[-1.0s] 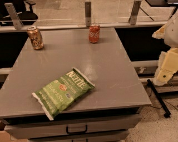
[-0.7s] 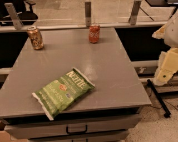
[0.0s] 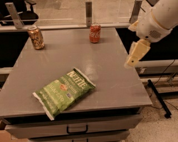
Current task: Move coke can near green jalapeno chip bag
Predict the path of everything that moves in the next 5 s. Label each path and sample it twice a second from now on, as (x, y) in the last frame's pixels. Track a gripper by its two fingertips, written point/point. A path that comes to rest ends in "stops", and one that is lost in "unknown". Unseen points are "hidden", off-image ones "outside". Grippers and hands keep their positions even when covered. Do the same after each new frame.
red coke can: (94, 33) (94, 33) (94, 33) (94, 33) (94, 33) (94, 33) (94, 33) (92, 33) (91, 30) (84, 36) (83, 45)
robot gripper with yellow fingers: (127, 67)/(129, 28) (112, 54)/(120, 20) (105, 49)/(116, 18) (101, 47)/(113, 18) (93, 42)/(109, 19) (89, 40)/(102, 23) (87, 35)/(94, 27) (88, 34)/(91, 29) (87, 31)/(90, 26) (81, 39)/(83, 31) (80, 49)/(81, 39)

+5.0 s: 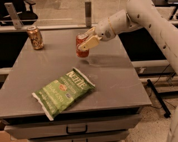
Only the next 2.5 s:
red coke can: (83, 45) (83, 54) (83, 57) (82, 59) (81, 58) (80, 58)
robot gripper with yellow fingers: (80, 49)/(81, 39) (80, 57)/(81, 47) (80, 61)/(81, 50) (80, 62)/(81, 49) (85, 60)/(83, 40) (90, 60)/(85, 32)

